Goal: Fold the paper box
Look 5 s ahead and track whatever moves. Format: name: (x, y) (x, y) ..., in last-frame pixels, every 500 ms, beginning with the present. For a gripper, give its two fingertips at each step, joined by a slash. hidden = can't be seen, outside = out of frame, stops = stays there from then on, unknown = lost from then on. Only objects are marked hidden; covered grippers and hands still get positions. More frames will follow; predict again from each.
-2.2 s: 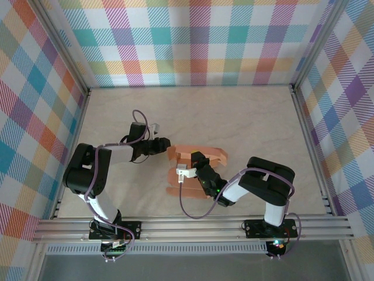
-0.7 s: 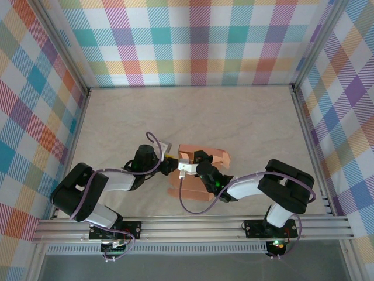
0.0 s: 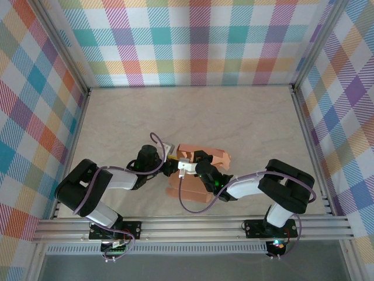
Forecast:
salmon-pink paper box: (197, 170) (199, 169) (199, 167) (199, 166) (199, 166) (200, 166) (199, 165) (198, 163) (175, 166) (169, 167) (175, 166)
robot's left gripper: (177, 159)/(181, 162) (182, 157)/(185, 159) (183, 154)/(186, 155) (186, 152)/(188, 152) (188, 151)/(189, 151) (191, 154)/(191, 154) (193, 152)/(193, 152) (187, 147)/(187, 147) (175, 137)/(175, 137) (168, 151)/(169, 151) (169, 149)/(169, 149)
robot's right gripper: (196, 152)/(196, 152) (198, 151)/(198, 151) (197, 152)/(197, 152) (197, 153)/(197, 153) (198, 152)/(198, 152) (196, 158)/(200, 150) (201, 150)/(216, 136) (217, 128)/(235, 126) (219, 131)/(236, 132) (220, 138)/(236, 139) (221, 141)/(236, 143)

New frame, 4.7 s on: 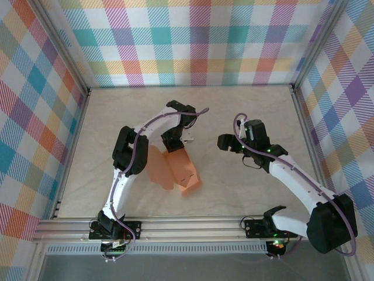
salmon-pink paper box: (171, 167) (176, 166) (178, 166) (178, 166) (178, 165) (178, 165) (180, 163) (186, 158) (186, 158) (187, 158) (191, 149)
robot's left gripper: (168, 151)/(168, 151) (170, 148)/(170, 149) (172, 147)/(174, 150) (176, 135)/(183, 144) (148, 120)/(169, 127) (109, 154)/(126, 142) (137, 164)/(150, 153) (161, 152)/(174, 143) stops
robot's right gripper: (220, 140)/(236, 141) (221, 141)/(236, 143) (222, 142)/(236, 144) (220, 141)/(235, 143) (211, 144)/(224, 138) (190, 140)/(194, 124) (188, 145)/(192, 129) (196, 147)/(201, 131) (200, 146)/(202, 140) (198, 148)/(198, 145) (198, 147)/(198, 146)

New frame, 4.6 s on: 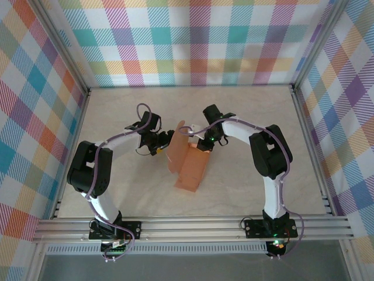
salmon-pink paper box: (187, 158) (192, 146) (198, 134) (206, 126) (213, 124) (214, 124) (214, 126) (214, 128) (212, 129) (210, 126) (208, 124)
robot's left gripper: (163, 149)/(177, 142) (159, 149)/(175, 141) (144, 148)/(161, 140) (151, 158)/(165, 148) (178, 150)/(189, 141) (190, 147)/(199, 140) (195, 145)/(203, 139) (202, 148)/(208, 145) (202, 151)/(211, 149) (190, 134)/(204, 141) (193, 141)/(198, 152)
robot's right gripper: (198, 148)/(198, 146) (199, 146)/(200, 146) (211, 136)/(212, 135) (225, 134)/(226, 133) (229, 137)/(230, 137) (229, 138)/(230, 138) (230, 140)/(231, 140) (230, 141)/(230, 141) (228, 143)/(228, 143) (222, 140)/(223, 140) (221, 139)/(222, 139)

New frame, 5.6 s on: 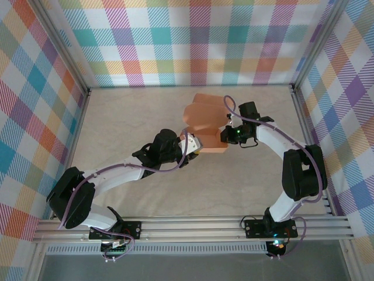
salmon-pink paper box: (206, 125) (206, 124) (207, 124) (207, 124) (207, 124) (205, 124) (204, 126) (204, 127) (207, 123) (211, 118) (214, 114)
robot's left gripper: (198, 148)/(199, 151) (197, 148)/(199, 151) (195, 144)/(200, 153) (162, 124)/(168, 126) (170, 122)/(175, 123) (179, 129)/(181, 129) (186, 132)/(189, 133) (183, 133)/(188, 135) (147, 130)/(162, 126) (168, 136)/(178, 131) (184, 132)/(190, 130)
robot's right gripper: (220, 140)/(221, 140) (221, 140)/(221, 140) (221, 140)/(222, 140) (222, 139)/(223, 139) (222, 140)/(222, 140) (220, 139)/(221, 139) (219, 141)/(219, 141) (220, 141)/(221, 141) (225, 134)/(225, 134) stops

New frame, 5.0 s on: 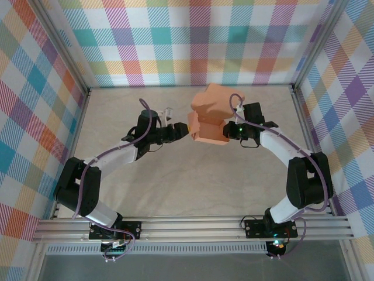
salmon-pink paper box: (214, 114) (212, 120) (209, 126) (209, 131) (209, 135) stops
robot's left gripper: (184, 132)/(190, 130) (189, 134)/(194, 132) (189, 141)/(193, 139) (190, 152)/(193, 150) (190, 152)/(195, 149) (191, 154)/(195, 152) (187, 158)/(192, 155) (180, 153)/(184, 149) (185, 153)/(188, 150) (193, 151)/(194, 149) (192, 154)/(195, 151)
robot's right gripper: (224, 132)/(224, 132) (224, 134)/(224, 134) (223, 138)/(224, 138) (223, 146)/(224, 146) stops

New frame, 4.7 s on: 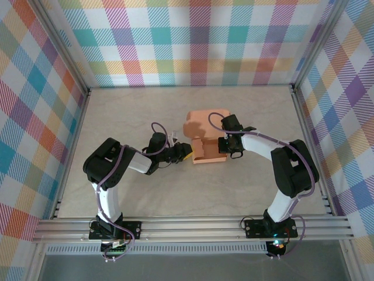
robot's left gripper: (193, 152)/(195, 150) (191, 154)/(194, 151) (191, 155)/(194, 153) (191, 156)/(194, 155) (190, 156)/(193, 155) (191, 157)/(194, 157) (190, 155)/(191, 155) (187, 156)/(188, 156) (185, 156)/(187, 156) (183, 155)/(189, 155) (174, 149)/(188, 148)
robot's right gripper: (223, 149)/(224, 149) (223, 149)/(223, 149) (223, 149)/(223, 149) (223, 149)/(223, 149) (222, 149)/(223, 149) (222, 150)/(223, 150) (221, 150)/(221, 151) stops

